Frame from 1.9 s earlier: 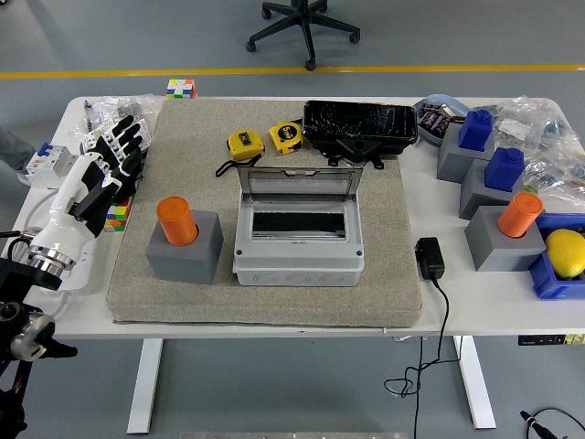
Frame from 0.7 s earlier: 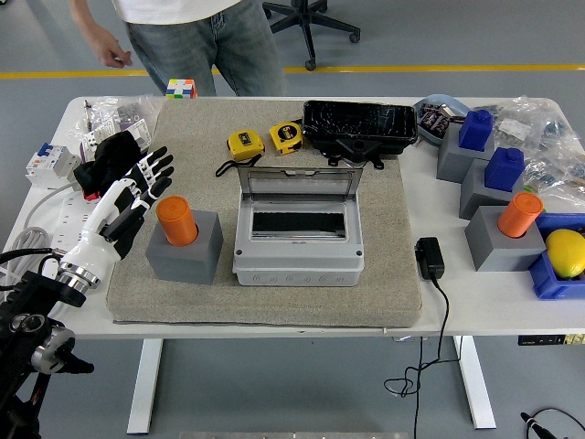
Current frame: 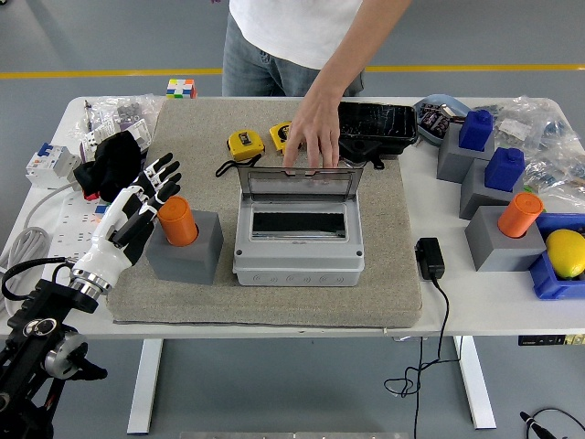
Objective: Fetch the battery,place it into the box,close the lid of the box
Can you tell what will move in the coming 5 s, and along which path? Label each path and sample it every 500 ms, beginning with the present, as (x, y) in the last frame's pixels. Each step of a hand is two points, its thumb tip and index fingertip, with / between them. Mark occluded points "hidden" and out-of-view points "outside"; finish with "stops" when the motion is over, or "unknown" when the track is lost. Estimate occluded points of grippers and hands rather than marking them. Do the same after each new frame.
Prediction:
left robot hand: (178, 187)/(171, 155) (163, 178)/(178, 162) (156, 177)/(177, 166) (155, 174)/(180, 166) (157, 173)/(185, 168) (167, 179)/(190, 170) (186, 192)/(189, 171) (209, 208)/(194, 173) (218, 208)/(202, 173) (222, 211)/(206, 177) (223, 214)/(207, 185)
human hand on the left: (222, 0)/(217, 2) (250, 9)/(252, 16) (241, 28)/(245, 34) (237, 30)/(242, 35) stops
human hand on the right: (294, 151)/(286, 172) (293, 166)/(292, 187) stops

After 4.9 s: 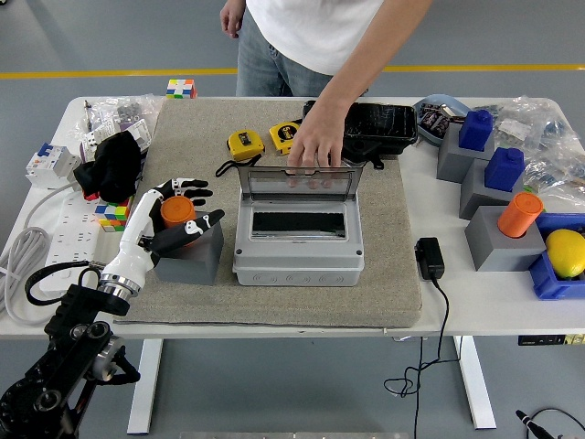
orange cylindrical battery: (181, 222) (180, 223) (179, 224) (178, 224) (178, 224) (167, 218) (185, 198) (233, 204) (308, 237) (326, 233) (323, 220)
left robot hand: (223, 213)/(207, 184) (224, 216)/(207, 192) (224, 216)/(203, 202) (224, 217)/(199, 210) (224, 216)/(199, 210) (218, 209)/(189, 198) (240, 207)/(214, 189) (284, 230)/(267, 200) (348, 273)/(344, 230) (367, 270)/(362, 229) (370, 254)/(358, 215)
human hand on the left: (232, 32)/(238, 37) (242, 31)/(247, 36) (220, 31)/(222, 36) (190, 13)/(190, 21) outside outside outside outside outside outside outside
human hand on the right: (293, 166)/(292, 187) (292, 165)/(292, 187) (292, 147)/(292, 187) (292, 134)/(293, 187) stops

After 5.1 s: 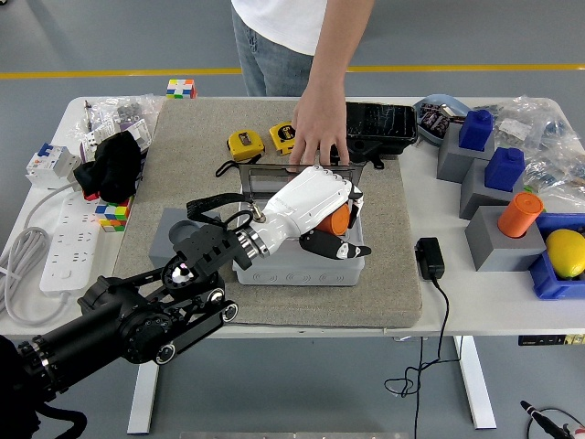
orange cylindrical battery: (322, 217) (315, 211) (312, 214) (311, 215) (312, 215) (313, 216) (301, 219) (293, 222) (315, 226) (326, 225) (316, 222)
left robot hand: (370, 251)/(356, 212) (363, 243)/(348, 206) (364, 245)/(346, 207) (370, 241)/(344, 207) (373, 239)/(344, 208) (374, 240)/(346, 208) (375, 243)/(356, 212) (374, 247)/(363, 215) (383, 259)/(380, 233) (395, 254)/(399, 230) (397, 229)/(405, 201)

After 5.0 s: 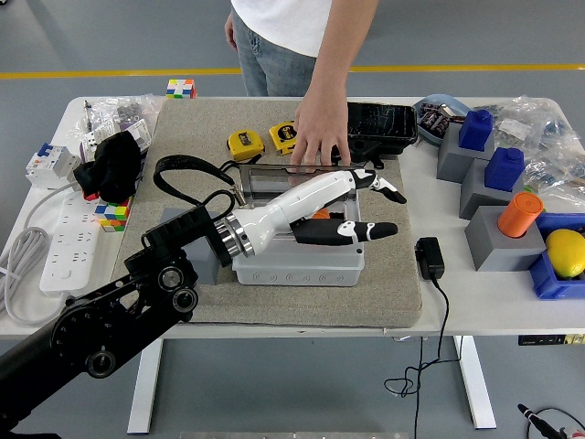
orange cylindrical battery: (316, 222) (316, 225) (315, 227) (316, 224) (298, 230) (294, 230) (296, 230) (304, 229) (317, 229) (332, 229) (332, 229)
left robot hand: (397, 229)/(405, 201) (348, 135)/(379, 106) (247, 53)/(305, 31) (244, 58)/(299, 38) (253, 61)/(301, 45) (253, 66)/(293, 50) (251, 86)/(261, 64) (268, 140)/(253, 112) (271, 177)/(255, 157) (274, 186)/(260, 166) (270, 202)/(257, 179)
human hand on the left: (233, 41)/(235, 48) (239, 37)/(242, 43) (251, 26)/(251, 32) (258, 23)/(257, 30) (249, 28)/(248, 36) (234, 39)/(233, 47) (235, 40)/(237, 47) stops
human hand on the right: (296, 132)/(293, 186) (308, 151)/(306, 176) (313, 224)/(290, 228) (332, 215)/(325, 240) (341, 209)/(346, 234) (291, 159)/(288, 188) (285, 146)/(288, 188) stops

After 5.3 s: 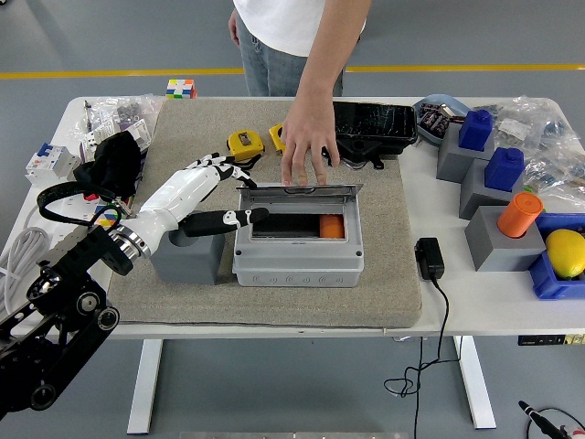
orange cylindrical battery: (332, 229) (326, 229) (321, 229) (317, 229) (316, 229) (319, 229) stops
tinted transparent box lid: (299, 192) (298, 207) (298, 217) stops
left robot hand: (268, 212)/(255, 187) (260, 218)/(249, 190) (230, 171)/(228, 148) (159, 95)/(182, 80) (99, 70)/(141, 57) (65, 70)/(101, 58) (109, 120)/(94, 94) (78, 106)/(103, 101) (75, 107)/(110, 107) (68, 104)/(103, 104) (66, 102)/(99, 100)
right robot hand: (520, 402)/(560, 437) (521, 402)/(561, 437) (519, 404)/(559, 437) (516, 403)/(555, 437) (517, 398)/(556, 435) (519, 395)/(558, 432) (507, 403)/(546, 435) stops
human hand on the right: (282, 144)/(287, 187) (282, 147)/(287, 187) (236, 121)/(252, 143) (165, 77)/(198, 78) outside outside outside outside outside outside outside

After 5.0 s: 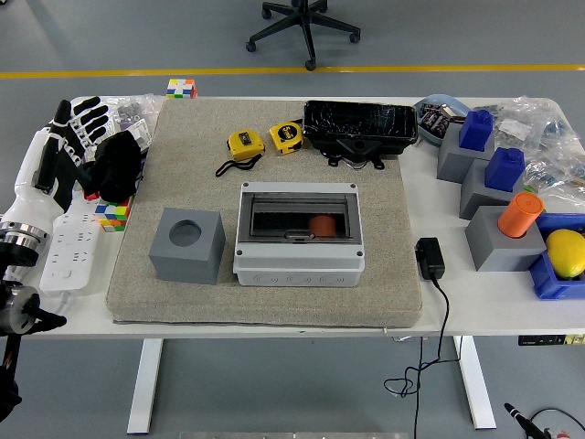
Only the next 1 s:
left robot hand: (66, 102)/(99, 100) (48, 91)/(88, 89) (45, 88)/(90, 85)

